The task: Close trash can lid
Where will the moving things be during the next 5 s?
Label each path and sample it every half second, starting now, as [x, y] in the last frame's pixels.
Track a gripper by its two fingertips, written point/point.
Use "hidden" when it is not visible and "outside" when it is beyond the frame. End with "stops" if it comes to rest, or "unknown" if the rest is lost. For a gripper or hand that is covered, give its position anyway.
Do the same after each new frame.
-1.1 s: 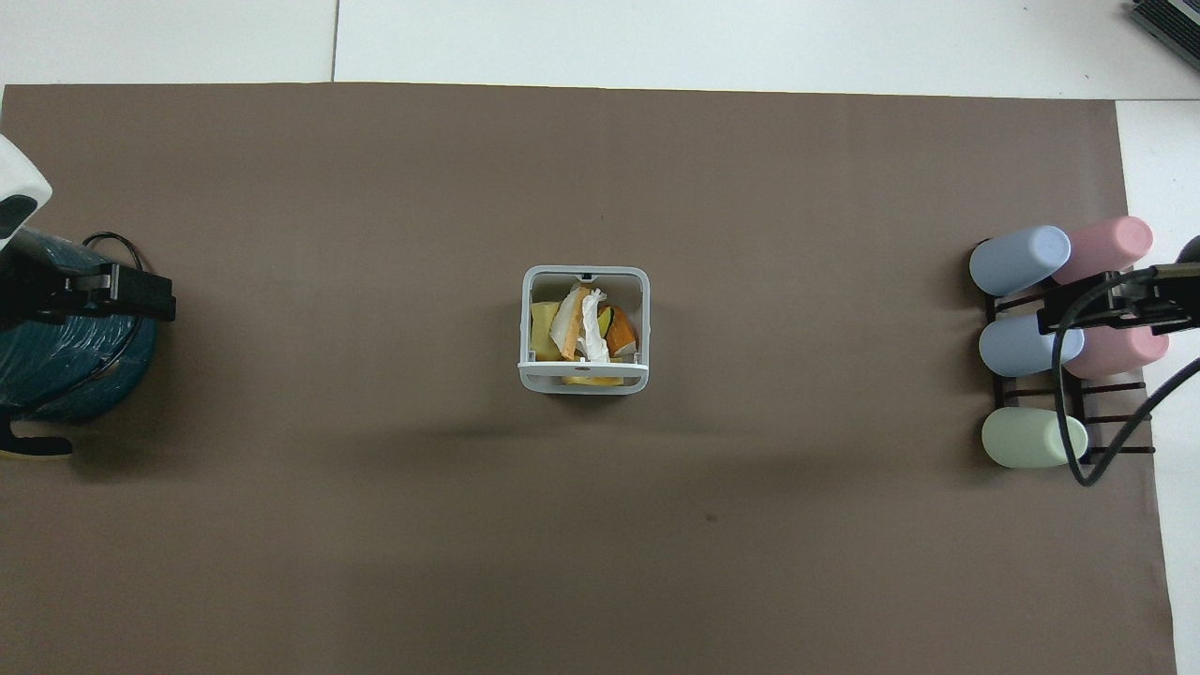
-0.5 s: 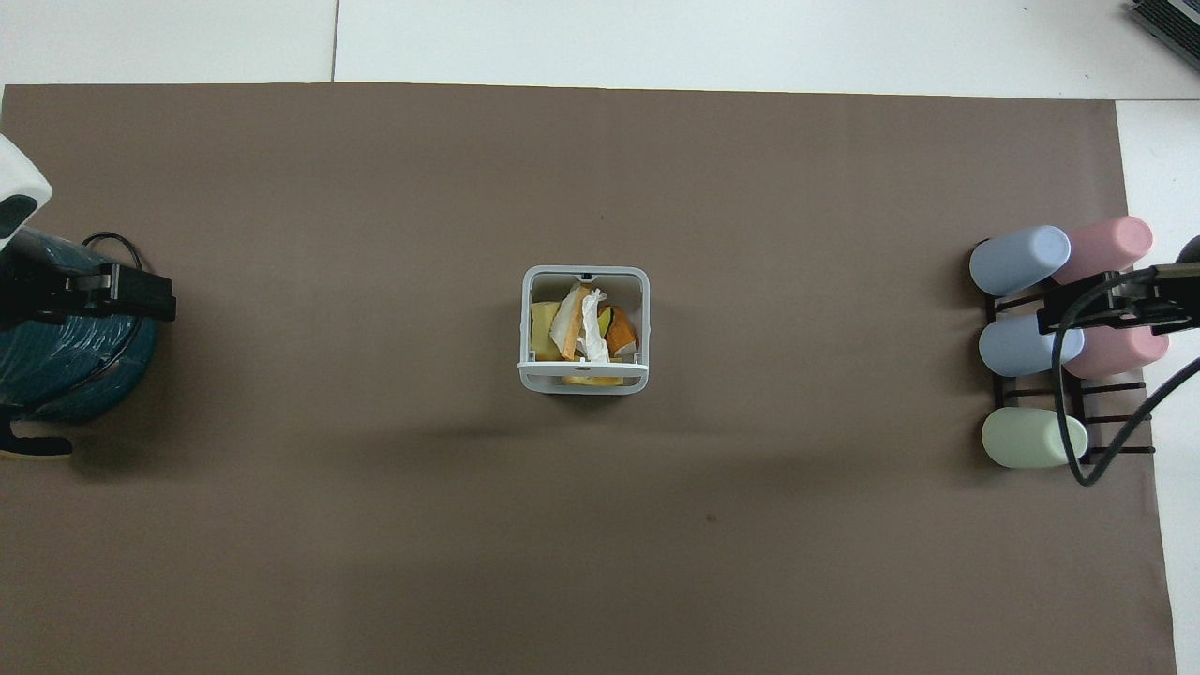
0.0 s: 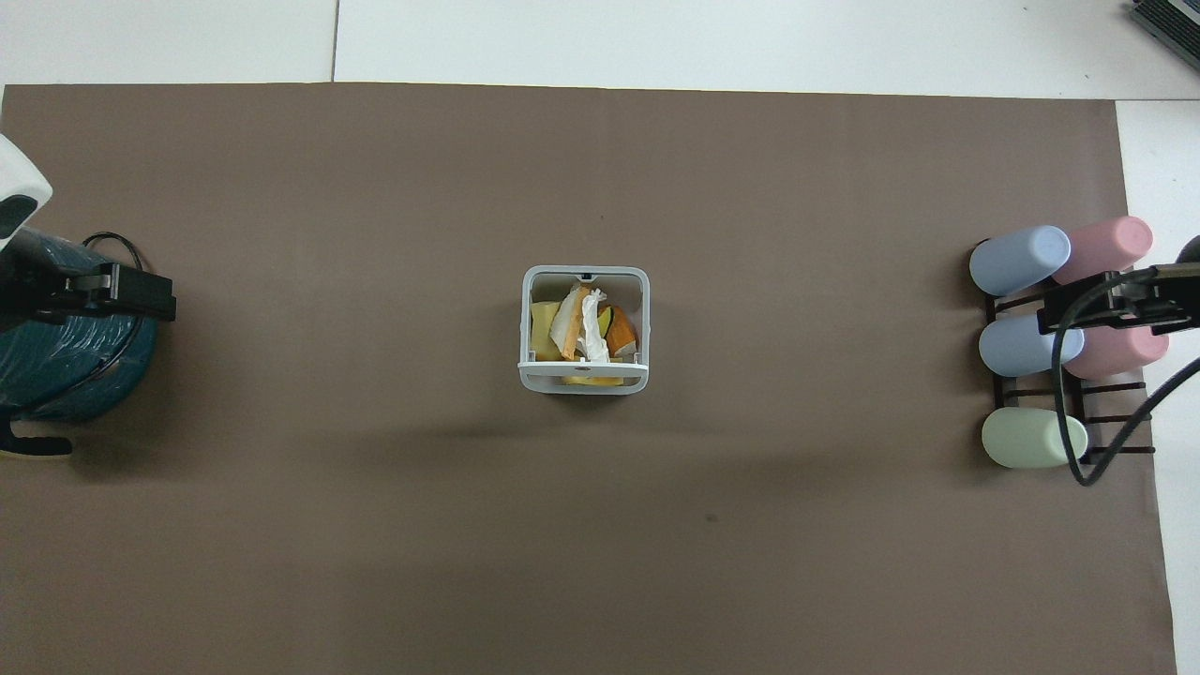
robot's left gripper: [167, 308]/[64, 312] [176, 310]/[73, 313] [206, 302]/[106, 304] [195, 310]/[94, 311] [240, 317]/[142, 325] [409, 318]/[330, 353] [464, 383]/[457, 387] [521, 406]/[520, 407] [553, 400]/[553, 400] [586, 390]/[586, 390] [567, 362]/[567, 363]

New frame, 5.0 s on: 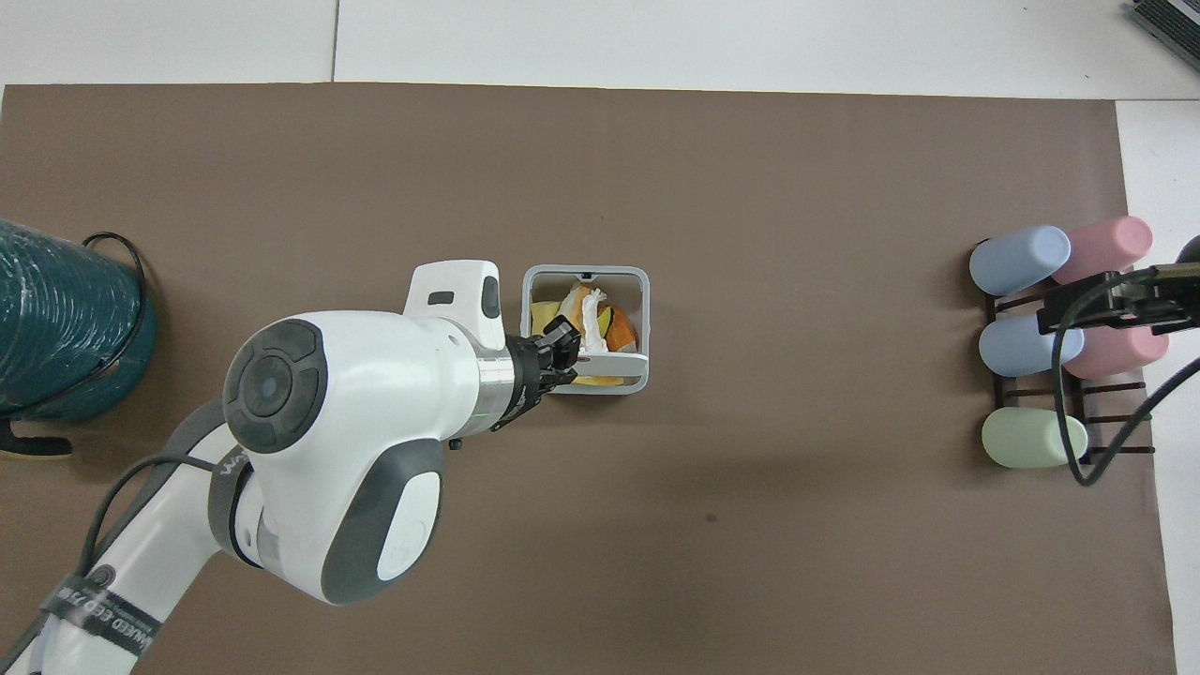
white trash can lid: [583, 366] [585, 350] [585, 342] [585, 332] stops
robot's left gripper: [567, 361]/[567, 362] [573, 335]/[573, 336] [579, 316]/[579, 317] [592, 285]/[592, 285] [593, 281]/[593, 281] [594, 280]/[593, 280] [601, 267]/[596, 274] [556, 255]/[541, 277] [368, 277]/[332, 298] [237, 329]/[180, 333] [156, 340]/[95, 342]

